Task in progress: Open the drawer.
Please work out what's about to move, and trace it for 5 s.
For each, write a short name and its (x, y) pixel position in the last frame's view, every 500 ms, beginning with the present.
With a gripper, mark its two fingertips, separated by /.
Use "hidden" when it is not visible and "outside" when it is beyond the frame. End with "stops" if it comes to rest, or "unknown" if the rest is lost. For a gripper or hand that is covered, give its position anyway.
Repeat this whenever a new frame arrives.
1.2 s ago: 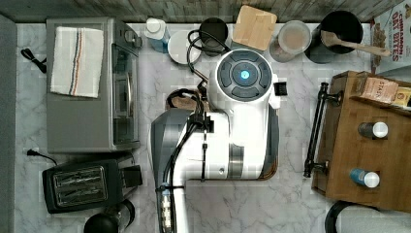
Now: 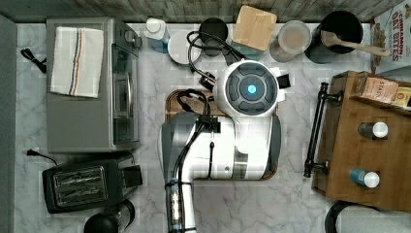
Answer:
gripper: (243, 105)/(215, 86) (265, 117)/(237, 102) (295, 112)/(266, 100) (310, 110)/(279, 102) (323, 114)/(293, 106) (337, 119)/(306, 111) (334, 126)/(304, 117) (330, 128)/(302, 118) (329, 130)/(302, 120) (330, 130)/(303, 121) (320, 132)/(296, 121)

